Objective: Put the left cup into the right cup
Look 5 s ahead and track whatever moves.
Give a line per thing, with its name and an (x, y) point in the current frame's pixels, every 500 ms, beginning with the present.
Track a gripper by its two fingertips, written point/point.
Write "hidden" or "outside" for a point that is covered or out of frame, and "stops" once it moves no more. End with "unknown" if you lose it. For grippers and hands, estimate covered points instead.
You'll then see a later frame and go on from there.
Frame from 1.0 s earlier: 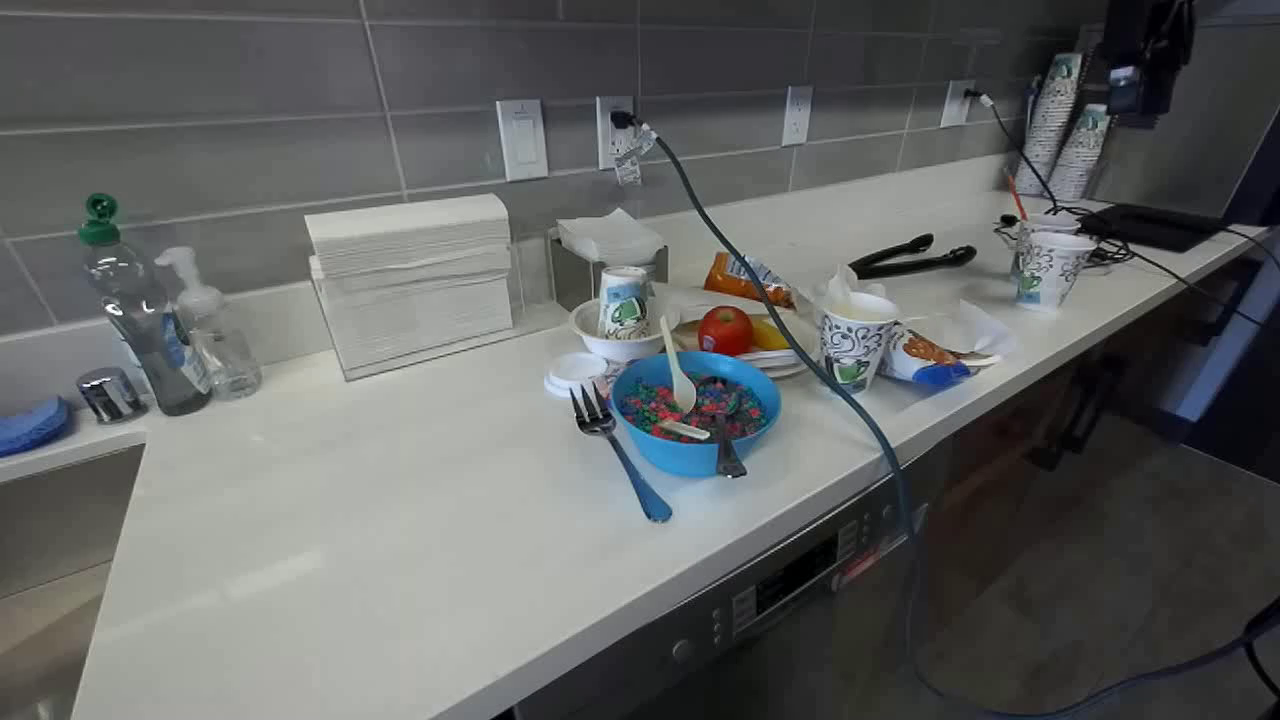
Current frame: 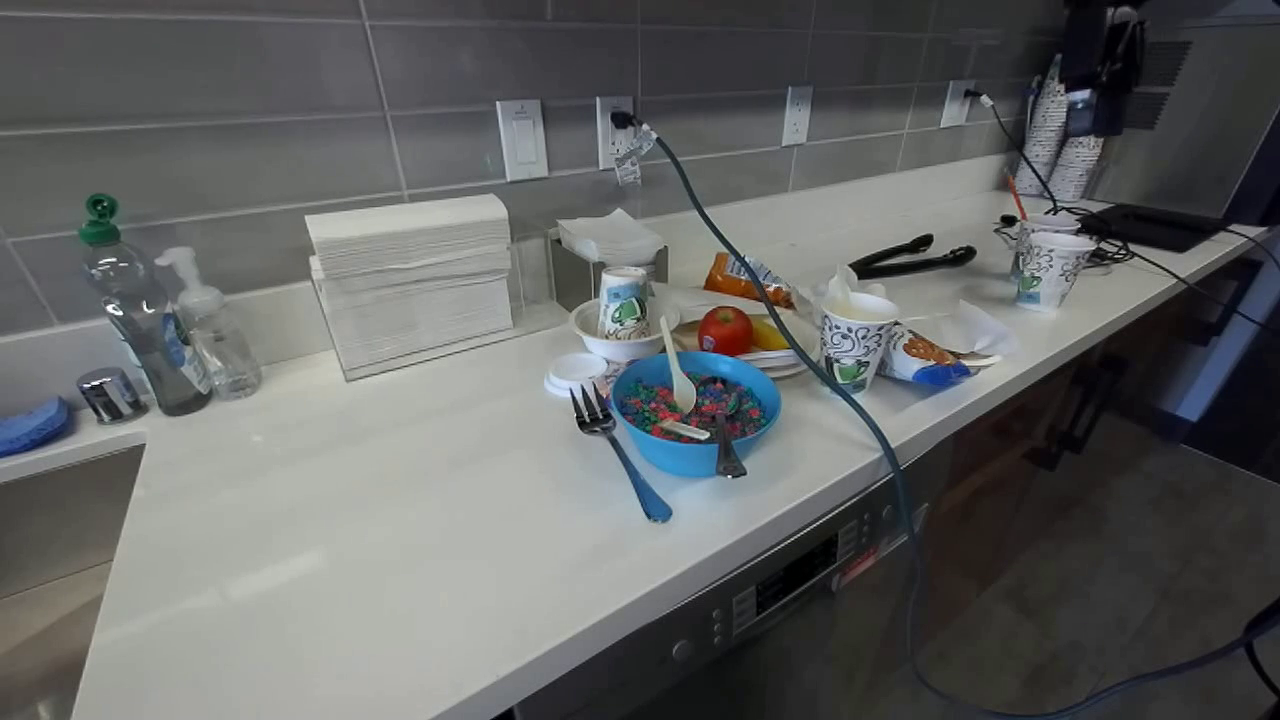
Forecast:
white patterned paper cup: (856, 342) (856, 342) (856, 342) (856, 342) (856, 342) (856, 342) (856, 343) (862, 326) (888, 266) (946, 195) (970, 176)
gripper: (1106, 137)/(1081, 138) (1003, 177)/(968, 174) (946, 226)/(906, 228) (933, 263)/(894, 269) (925, 286)/(890, 292) (898, 298)/(879, 302) (889, 301)/(868, 304) (877, 300)/(875, 301) (922, 225)/(920, 224) (991, 151)/(989, 150) (1011, 143)/(1008, 142)

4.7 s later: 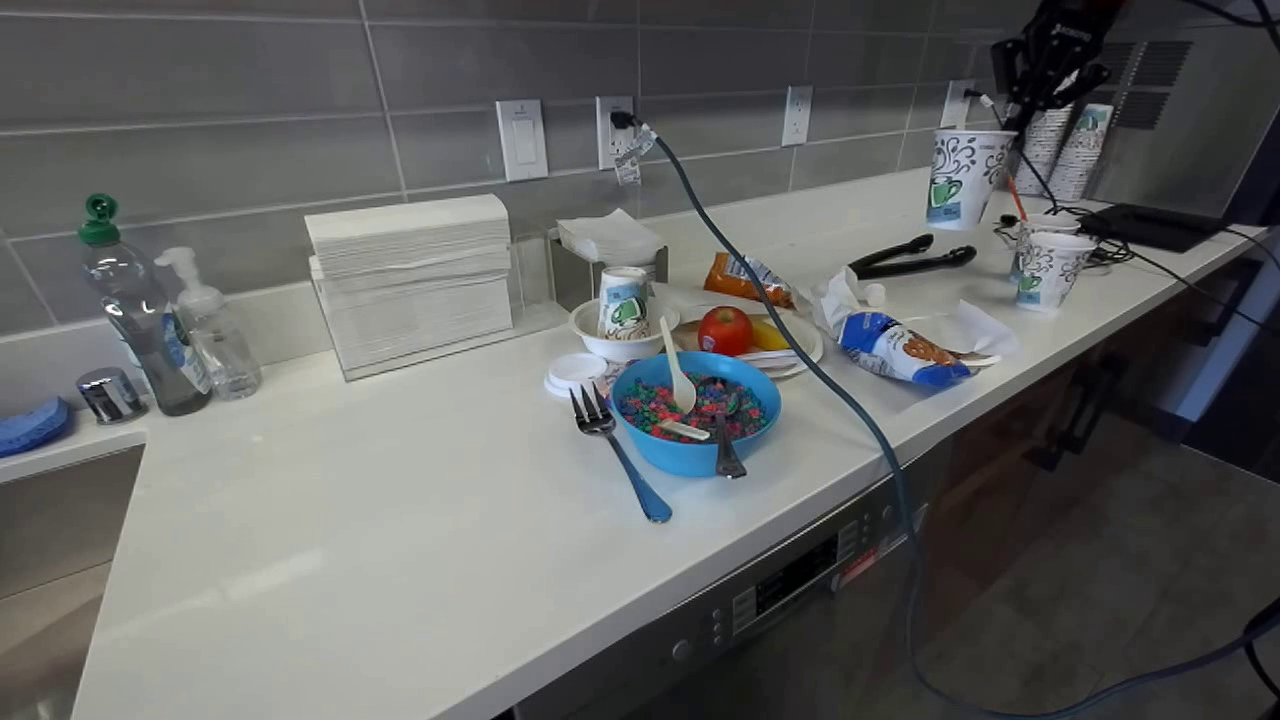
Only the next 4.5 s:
white patterned paper cup: (966, 178) (973, 174) (1033, 167) (1048, 172) (1057, 181) (1069, 193) (1072, 203) (1071, 218) (1061, 241) (1054, 256)
gripper: (1011, 143)/(1008, 142) (1017, 142)/(1014, 141) (1085, 135)/(1082, 134) (1104, 139)/(1101, 138) (1107, 162)/(1104, 160) (1118, 172)/(1115, 171) (1122, 180)/(1119, 179) (1127, 192)/(1112, 186) (1134, 193)/(1081, 174) (1171, 165)/(1092, 153)

